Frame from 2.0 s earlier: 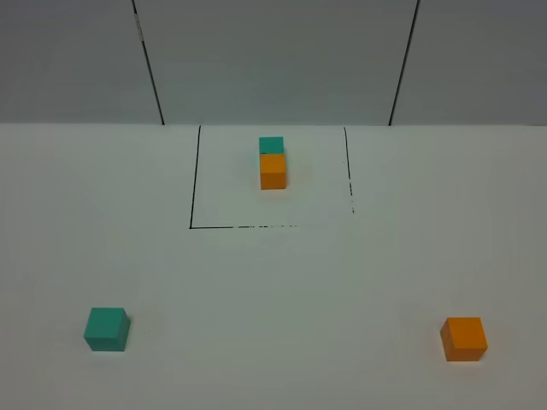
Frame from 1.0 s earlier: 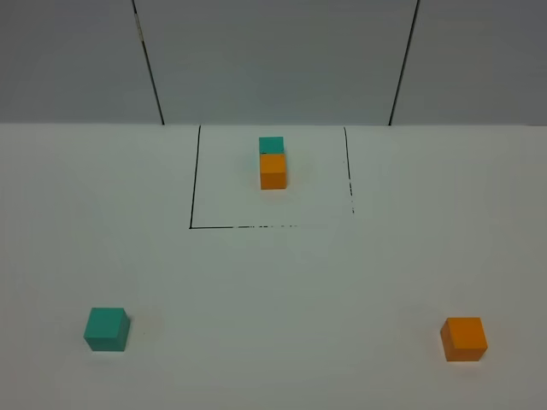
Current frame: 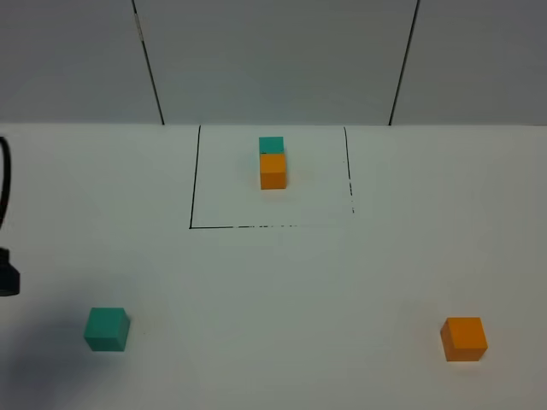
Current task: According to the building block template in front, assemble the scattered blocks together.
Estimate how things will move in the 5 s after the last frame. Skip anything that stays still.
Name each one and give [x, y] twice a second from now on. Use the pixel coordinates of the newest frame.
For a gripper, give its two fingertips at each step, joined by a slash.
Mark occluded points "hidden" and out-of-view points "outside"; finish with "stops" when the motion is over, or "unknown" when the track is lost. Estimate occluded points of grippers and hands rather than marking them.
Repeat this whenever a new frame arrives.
teal cube: [108, 329] [108, 329] [108, 329] [108, 329] [108, 329] [108, 329] [107, 329] [102, 328] [95, 313] [89, 285] [162, 263]
left gripper: [15, 292]/[0, 290] [80, 307]/[1, 307] [113, 316]/[31, 316] [128, 329]/[50, 331] [134, 339]/[61, 341] [136, 343]/[66, 345] [133, 347]/[67, 347] [123, 348]/[73, 348] [114, 332]/[77, 330] [110, 304]/[74, 296] [173, 291]/[153, 268]

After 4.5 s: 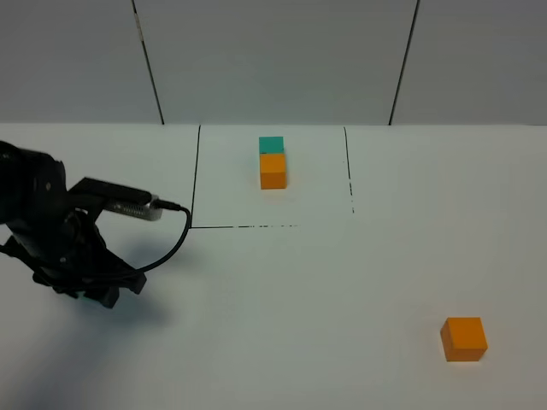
teal cube: [89, 284] [165, 262] [233, 248] [257, 278] [283, 286] [285, 297] stops
left gripper: [109, 303]/[74, 295] [175, 290]/[156, 267] [234, 284]/[229, 248] [256, 313]/[256, 276] [282, 320]/[282, 282] [282, 333]/[283, 293] [281, 334]/[283, 288] [279, 335]/[284, 283] [274, 335]/[281, 277] [257, 302]/[264, 251] [172, 212]/[187, 187]

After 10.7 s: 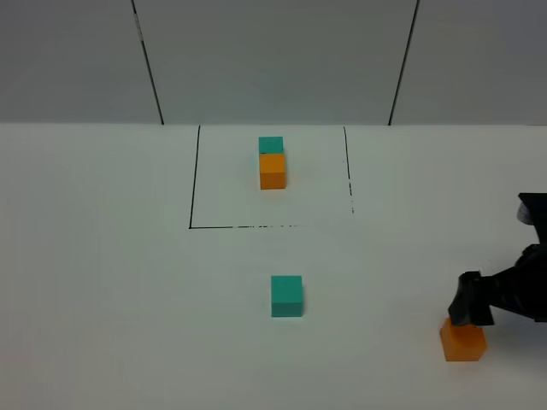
orange cube: [464, 339] [464, 339] [464, 339] [471, 338] [479, 338] [457, 309] [403, 289] [362, 287] [346, 294] [337, 296] [327, 295]
right gripper: [456, 321]/[538, 319] [444, 334]/[524, 330] [432, 346]/[509, 342] [444, 347]/[504, 342] [456, 347]/[499, 342] [440, 320]/[468, 309] [397, 312]/[407, 285] [363, 317]/[362, 281] [347, 324]/[346, 287] [340, 326]/[338, 289] [331, 325]/[328, 289]

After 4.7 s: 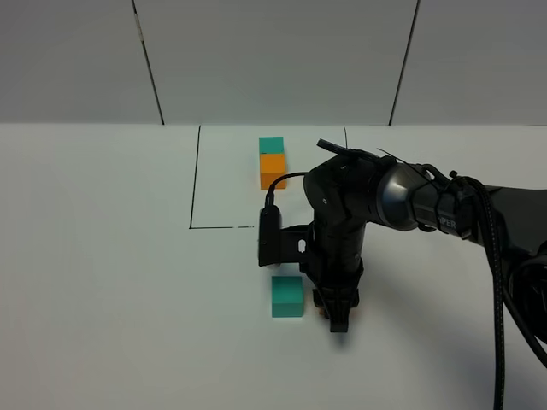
orange cube: [335, 296] [320, 295] stops
right gripper: [338, 326]/[336, 290] [324, 325]/[322, 288] [322, 327]/[320, 290] [317, 329]/[319, 284] [306, 304]/[321, 264] [347, 246]/[374, 237] [453, 202]/[480, 212] [447, 223]/[473, 222] [365, 284]/[382, 245] [341, 331]/[339, 275] [316, 327]/[316, 275]

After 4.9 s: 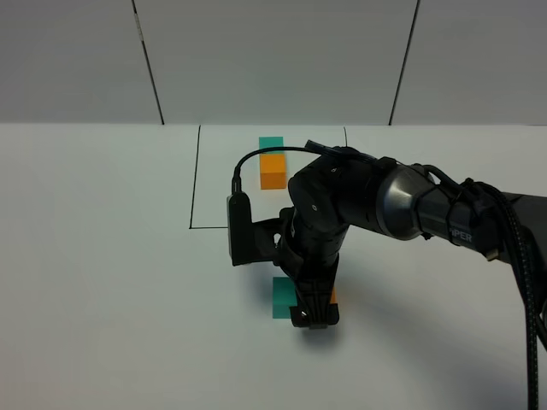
teal cube: [288, 297] [288, 297] [288, 297] [287, 297] [277, 292] [273, 284] hidden hidden hidden hidden hidden
orange cube: [319, 296] [319, 296] [319, 296] [317, 296] [306, 298] [297, 302] [291, 298] [302, 294] [295, 301] [291, 309] [288, 312]
right gripper: [317, 325]/[316, 274] [312, 334]/[317, 280] [310, 335]/[316, 284] [307, 326]/[312, 289] [289, 320]/[302, 288] [275, 312]/[300, 285] [269, 298]/[308, 287] [282, 291]/[322, 289] [274, 298]/[314, 297] [270, 307]/[310, 306] [267, 310]/[308, 309]

